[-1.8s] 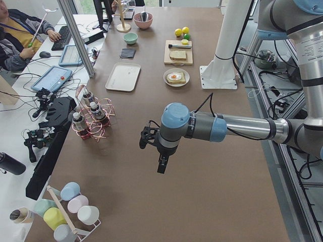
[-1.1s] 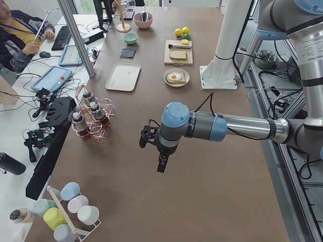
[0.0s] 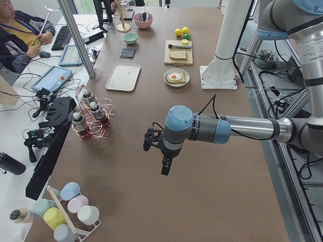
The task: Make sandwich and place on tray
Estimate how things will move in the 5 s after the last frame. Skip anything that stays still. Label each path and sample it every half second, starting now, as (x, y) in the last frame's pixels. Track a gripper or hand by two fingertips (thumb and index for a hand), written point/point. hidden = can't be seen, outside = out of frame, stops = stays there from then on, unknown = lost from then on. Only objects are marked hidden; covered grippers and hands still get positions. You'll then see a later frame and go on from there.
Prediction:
robot's right gripper: (169, 10)/(167, 6) (167, 20)/(166, 17) (170, 36)/(170, 34) (172, 47)/(173, 44) (176, 52)/(176, 49) (178, 54)/(179, 51) (179, 55)/(179, 52) (179, 55)/(179, 53) (179, 54)/(179, 54) (178, 54)/(178, 54) (177, 56)/(177, 56)

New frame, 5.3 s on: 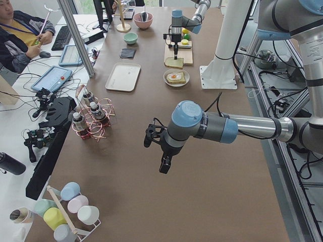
plain bread slice: (174, 63) (175, 66) (175, 70) (176, 74) (176, 74) (177, 75) (177, 75) hidden hidden (177, 75) (177, 75)
robot's left gripper: (161, 170)/(165, 152) (161, 169)/(165, 151) (162, 167)/(166, 149) (163, 167)/(167, 149) (164, 168)/(168, 150) (165, 164)/(169, 146) (156, 139)/(158, 123) (162, 111)/(161, 98) (171, 94)/(170, 83) (176, 90)/(175, 80) (176, 90)/(176, 82)
robot's right gripper: (176, 61)/(176, 61) (177, 68)/(177, 68) (178, 71)/(177, 71) (177, 72)/(177, 72) (177, 72)/(176, 71) (171, 63)/(170, 60) (165, 49)/(165, 46) (163, 36)/(162, 33) (166, 24)/(164, 20) (168, 15)/(166, 11) (169, 14)/(167, 10)

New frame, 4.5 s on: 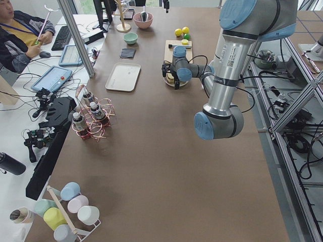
plain bread slice: (177, 75) (177, 75) (177, 75) (177, 75) (174, 73) (169, 71) (155, 71) (142, 71) (130, 71) (125, 72) (122, 72)
round white plate: (176, 78) (176, 78) (176, 78) (176, 78) (174, 76) (169, 74) (155, 74) (142, 74) (131, 74) (125, 74) (123, 75)
bread slice with fried egg: (176, 78) (176, 78) (176, 78) (176, 78) (174, 76) (169, 74) (155, 74) (142, 74) (131, 74) (125, 74) (123, 75)
robot's left gripper: (176, 90)/(175, 80) (176, 90)/(176, 83) (176, 90)/(176, 84) (177, 89)/(177, 85) (177, 87)/(177, 86) (172, 83)/(172, 83) (161, 80)/(161, 80) (143, 82)/(143, 82) (130, 80)/(130, 80) (125, 83)/(125, 82) (122, 84)/(122, 83)

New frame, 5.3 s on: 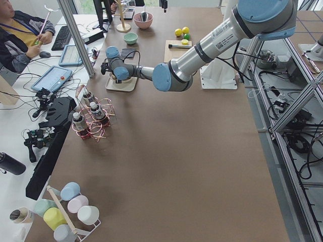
hand on the right: (37, 37)/(39, 43) (37, 37)/(39, 43) (37, 37)/(39, 43) (37, 37)/(39, 43) (37, 37)/(39, 43) (37, 37)/(39, 43) (37, 37)/(39, 43) (37, 37)/(39, 43) (37, 37)/(39, 43) (37, 37)/(40, 42) (40, 36)/(44, 39)
robot's left gripper: (121, 83)/(121, 83) (120, 83)/(120, 83) (121, 83)/(121, 82) (122, 86)/(123, 77) (133, 95)/(135, 84) (141, 115)/(147, 104) (148, 148)/(156, 135) (155, 171)/(162, 156) (158, 176)/(166, 160) (155, 172)/(162, 156) (155, 172)/(161, 156)
robot's right gripper: (166, 14)/(164, 10) (165, 14)/(163, 10) (165, 14)/(162, 10) (164, 15)/(162, 10) (164, 15)/(162, 11) (165, 15)/(163, 10) (165, 14)/(164, 10) (168, 11)/(166, 7) (171, 10)/(169, 6) stops

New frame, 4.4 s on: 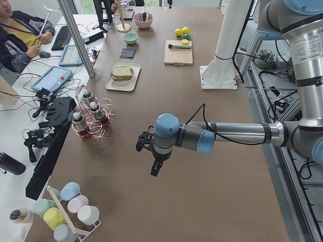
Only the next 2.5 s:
hand on the right: (37, 37)/(39, 43) (40, 36)/(43, 40) (42, 35)/(48, 37) (45, 34)/(52, 34) (51, 34)/(57, 31) (55, 34)/(59, 30)

